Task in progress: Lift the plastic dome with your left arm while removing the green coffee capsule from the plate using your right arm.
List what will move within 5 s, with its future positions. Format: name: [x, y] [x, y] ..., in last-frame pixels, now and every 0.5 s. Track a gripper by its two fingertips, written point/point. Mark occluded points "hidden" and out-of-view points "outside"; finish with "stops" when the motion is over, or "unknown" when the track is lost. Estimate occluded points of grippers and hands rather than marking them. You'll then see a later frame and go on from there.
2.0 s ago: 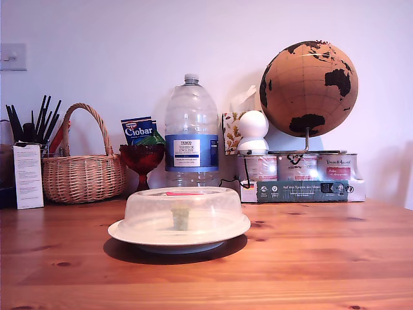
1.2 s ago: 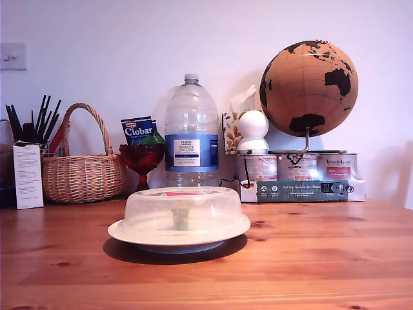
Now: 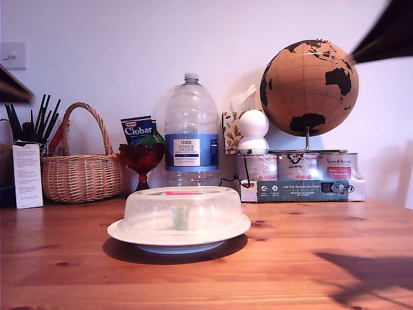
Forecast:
translucent plastic dome with red handle: [183, 212] [183, 212] [183, 212] [183, 212] [183, 212] [183, 212] [183, 212] [184, 213] [188, 213] [191, 213] [194, 214]
white plate: [179, 231] [179, 231] [179, 231] [179, 231] [179, 231] [179, 231] [179, 231] [180, 231] [183, 231] [186, 231] [188, 231]
left gripper: [31, 101]/[33, 97] [78, 126]/[80, 121] [136, 137]/[137, 134] [154, 157]/[157, 154] [156, 170]/[164, 163] [154, 181]/[168, 170] [157, 186]/[171, 173] [167, 192]/[180, 178] [178, 190]/[191, 175] stops
right gripper: [350, 57]/[353, 62] [281, 98]/[284, 101] [226, 147]/[228, 150] [210, 168]/[213, 173] [205, 178]/[208, 182] [203, 185]/[207, 189] [202, 186]/[206, 191] [201, 187]/[205, 191] [203, 186]/[207, 190] [210, 180]/[214, 184] [217, 175]/[222, 179]

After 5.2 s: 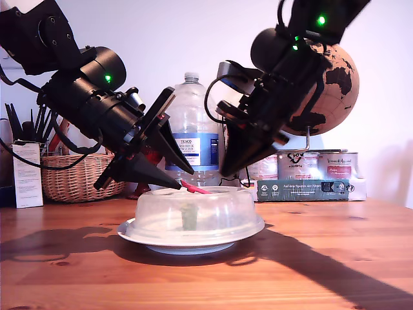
translucent plastic dome with red handle: [195, 214] [194, 214] [191, 214] [187, 214] [186, 214] [186, 214] [186, 214] [186, 213] [188, 204] [190, 191] [189, 163]
left gripper: [180, 188]/[193, 173] [181, 188]/[194, 173] [187, 183]/[200, 168] [194, 169]/[208, 155] [189, 180]/[205, 169] [190, 184]/[205, 176] [193, 187]/[204, 181] [196, 192]/[204, 187] [199, 185]/[206, 180] [203, 172]/[210, 168] [201, 145]/[208, 141]
right gripper: [220, 172]/[225, 176] [248, 190]/[253, 192] [244, 190]/[249, 192] [239, 189]/[243, 191] [235, 189]/[240, 191] [234, 189]/[239, 191] [234, 189]/[239, 191] [234, 189]/[239, 191] [240, 181]/[245, 184] [250, 169]/[255, 172] [268, 163]/[272, 165]

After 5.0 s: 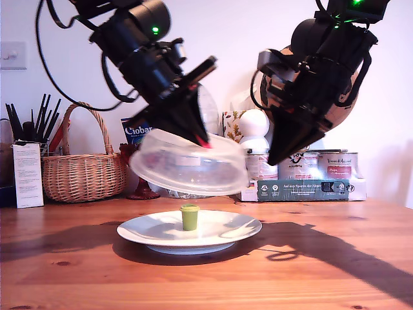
translucent plastic dome with red handle: [189, 163] [139, 162] [114, 161] [107, 160] [109, 159] stops
left gripper: [201, 145]/[208, 141] [150, 147]/[157, 143] [127, 148]/[134, 144] [120, 146]/[127, 142] [122, 145]/[129, 141] stops
right gripper: [268, 163]/[272, 165] [248, 154]/[252, 158] [208, 179]/[220, 179] [193, 193]/[211, 190] [191, 211]/[210, 208] [184, 225]/[203, 221] [181, 223]/[198, 220] [180, 220]/[197, 217] [179, 214]/[196, 211] [178, 203]/[193, 202] [177, 199]/[191, 199]

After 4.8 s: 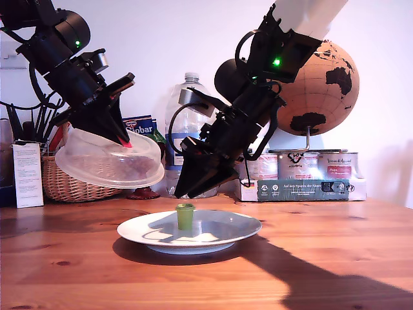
green coffee capsule: [185, 216] [185, 216] [185, 216] [187, 216] [191, 215] [191, 215] [193, 212] [204, 201] [233, 194] [263, 195] [289, 199]
right gripper: [177, 197]/[190, 197] [177, 203]/[193, 202] [177, 208]/[195, 207] [177, 214]/[197, 212] [178, 221]/[199, 216] [179, 220]/[198, 216] [181, 219]/[199, 214] [193, 206]/[211, 202] [222, 199]/[241, 194] [252, 202]/[270, 195] [278, 205]/[295, 198]

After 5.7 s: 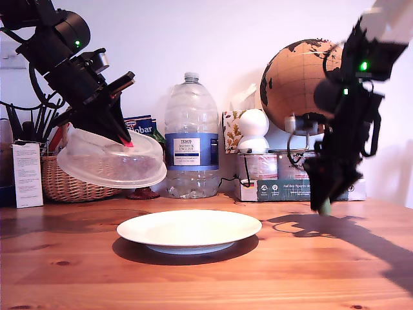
translucent plastic dome with red handle: [112, 158] [112, 158] [112, 158] [113, 158] [117, 157] [125, 157] [154, 158] [174, 167] [186, 179] [191, 191] [194, 204]
green coffee capsule: [325, 205] [326, 210] [327, 214] [323, 214] stops
left gripper: [125, 144]/[131, 140] [125, 144]/[131, 140] [125, 144]/[131, 140] [125, 144]/[132, 140] [127, 143]/[134, 139] [134, 142]/[141, 138] [161, 141]/[168, 138] [182, 150]/[190, 145] [193, 160]/[201, 155] [198, 172]/[205, 167] [200, 186]/[208, 181]
right gripper: [315, 210]/[330, 203] [317, 216]/[333, 210] [318, 222]/[336, 218] [312, 217]/[330, 211] [312, 210]/[330, 203] [297, 176]/[316, 172] [271, 168]/[279, 167] [272, 163]/[276, 163] [273, 161]/[277, 161] stops

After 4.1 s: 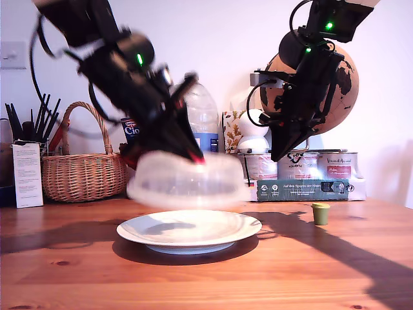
translucent plastic dome with red handle: [188, 181] [191, 194] [194, 207] [195, 212] [190, 211] [178, 210] [174, 210] stops
white plate: [189, 231] [190, 231] [192, 231] [192, 231] [188, 230] [176, 228] [172, 228] stops
left gripper: [196, 161]/[203, 157] [198, 175]/[206, 170] [201, 188]/[209, 183] [200, 193]/[212, 184] [193, 193]/[214, 177] [181, 190]/[208, 173] [174, 174]/[197, 162] [180, 142]/[191, 136] [180, 106]/[189, 101] [181, 69]/[186, 66] outside
right gripper: [273, 160]/[277, 161] [274, 160]/[278, 161] [276, 160]/[279, 160] [275, 160]/[279, 160] [274, 160]/[277, 160] [274, 160]/[277, 160] [272, 159]/[275, 160] [261, 148]/[264, 149] [261, 107]/[264, 109] [261, 67]/[264, 69] outside

